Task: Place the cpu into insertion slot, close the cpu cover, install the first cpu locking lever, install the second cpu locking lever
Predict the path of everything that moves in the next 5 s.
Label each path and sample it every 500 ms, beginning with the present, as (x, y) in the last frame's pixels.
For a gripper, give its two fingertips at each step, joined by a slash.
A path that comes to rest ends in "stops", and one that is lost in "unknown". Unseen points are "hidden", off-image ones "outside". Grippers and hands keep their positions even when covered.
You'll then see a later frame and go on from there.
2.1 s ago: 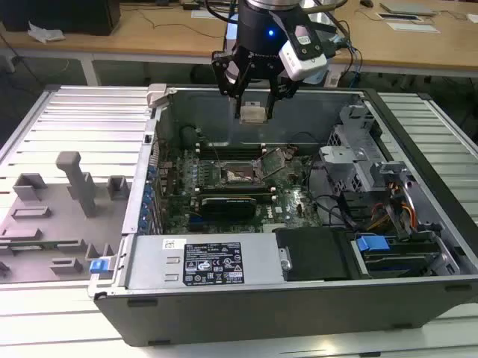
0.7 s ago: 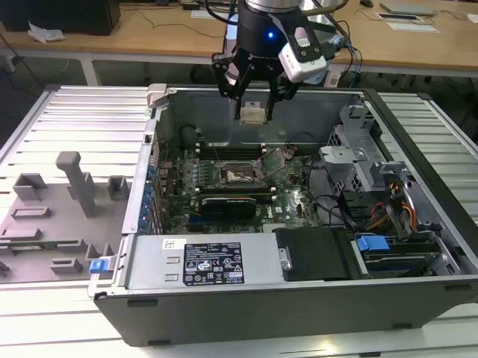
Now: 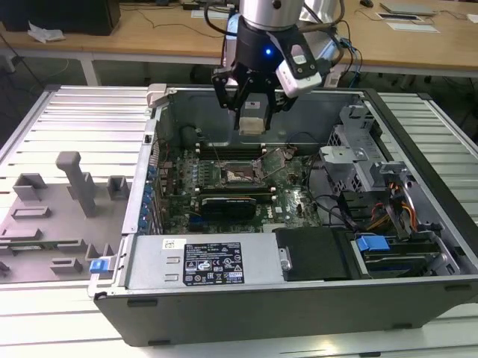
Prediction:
silver CPU chip: (252, 126) (251, 131) (251, 134) (251, 135) stops
gripper: (264, 127)/(239, 127) (264, 132)/(239, 131) (264, 136)/(239, 134) (264, 138)/(240, 135) (265, 139)/(241, 134) (266, 141)/(242, 135) stops

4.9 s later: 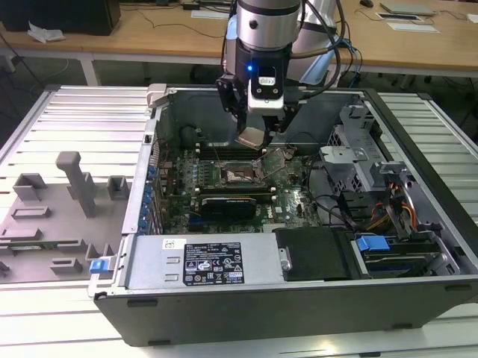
gripper: (266, 143)/(244, 134) (266, 144)/(245, 134) (266, 146)/(247, 134) (266, 147)/(249, 134) (266, 149)/(250, 135) (265, 150)/(251, 135) (265, 151)/(253, 136) (264, 153)/(254, 137) (264, 154)/(256, 138) stops

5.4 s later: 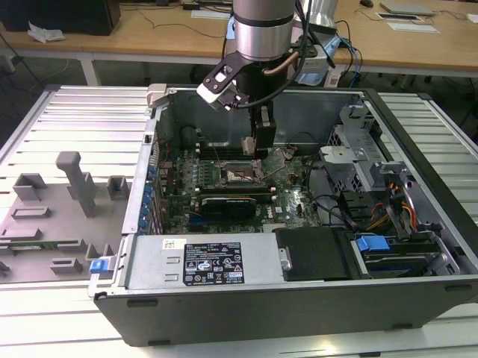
silver CPU chip: (255, 146) (253, 148) (251, 150) (248, 152) (247, 154) (246, 156) (244, 158) (243, 160) (242, 162) stops
gripper: (261, 157)/(258, 140) (260, 157)/(256, 141) (256, 160)/(252, 144) (254, 162)/(250, 146) (252, 164)/(249, 148) (251, 165)/(248, 150) (250, 167)/(247, 152) (249, 169)/(246, 154) (247, 172)/(245, 156) stops

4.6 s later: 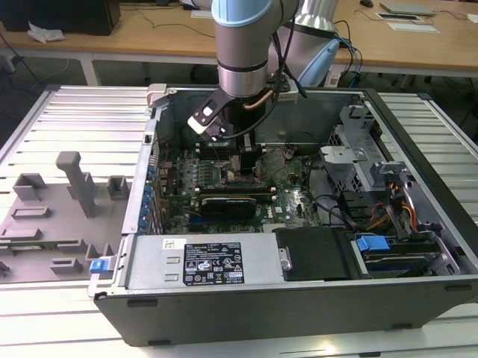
gripper: (247, 173)/(244, 158) (246, 175)/(244, 160) (245, 177)/(242, 161) (243, 178)/(241, 163) stops

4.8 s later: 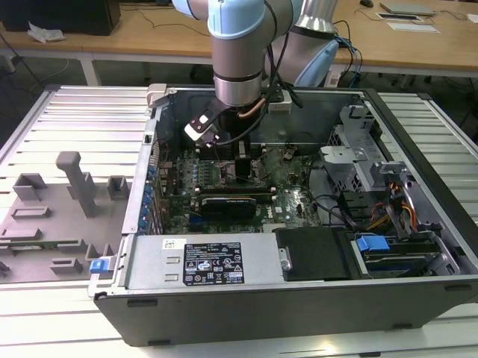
gripper: (243, 182)/(241, 165) (243, 181)/(241, 163) (243, 180)/(241, 163) (243, 178)/(241, 166) (242, 174)/(242, 171) (242, 172)/(242, 172) (242, 171)/(242, 171) (242, 172)/(242, 172) (242, 173)/(242, 173) (242, 171)/(242, 171) (243, 166)/(243, 165)

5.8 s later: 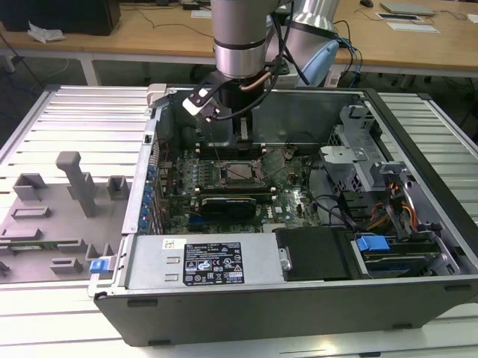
gripper: (244, 156)/(244, 156) (244, 155)/(244, 155) (244, 155)/(244, 155) (244, 155)/(244, 155) (244, 148)/(244, 148) (244, 147)/(244, 147) (242, 145)/(242, 145) (243, 145)/(243, 145) (247, 145)/(247, 145) (253, 145)/(253, 145) (259, 145)/(259, 145)

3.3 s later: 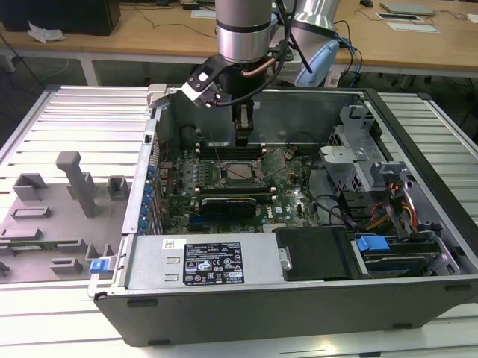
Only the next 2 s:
gripper: (242, 145)/(242, 145) (246, 145)/(246, 145) (250, 145)/(250, 145) (256, 145)/(256, 145) (265, 145)/(265, 145)

